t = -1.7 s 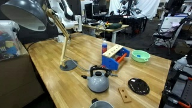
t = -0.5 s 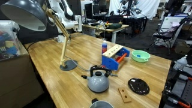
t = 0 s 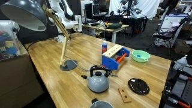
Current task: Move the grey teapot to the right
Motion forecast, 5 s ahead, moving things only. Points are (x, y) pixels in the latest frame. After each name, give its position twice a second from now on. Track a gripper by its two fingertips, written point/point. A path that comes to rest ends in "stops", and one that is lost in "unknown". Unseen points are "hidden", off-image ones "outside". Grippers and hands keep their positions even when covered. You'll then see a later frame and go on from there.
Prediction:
gripper: (166, 15)/(161, 15) (141, 11)/(136, 12) (139, 12)/(134, 13) (135, 12)/(132, 14) (127, 14)/(128, 18) (125, 13)/(128, 17) (121, 17)/(125, 22) (110, 30)/(117, 38) (106, 29)/(113, 37) (104, 39)/(110, 47) (100, 50)/(106, 58)

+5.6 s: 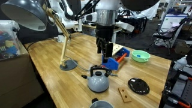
grey teapot: (98, 80) (98, 80) (98, 80) (98, 80) (98, 80) (98, 78) (97, 76) (99, 73) (106, 69) (119, 65) (121, 66)
gripper: (99, 53)/(105, 62) (99, 55)/(104, 64) (100, 64)/(105, 73) (99, 66)/(102, 75) (98, 69)/(100, 74) (98, 70)/(98, 72) (97, 69)/(98, 71) (99, 65)/(99, 66) (105, 59)/(106, 61) (120, 57)/(119, 58) (121, 57)/(121, 59)

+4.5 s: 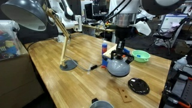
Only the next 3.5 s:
grey teapot: (119, 65) (121, 66) (121, 66) (122, 63) (136, 66) (149, 69) (149, 68) (146, 68)
gripper: (119, 56)/(118, 58) (121, 57)/(121, 59) (121, 57)/(121, 59) (122, 54)/(121, 55) (135, 56)/(134, 58) (151, 61)/(149, 62) (150, 60)/(147, 60) (148, 61)/(145, 61)

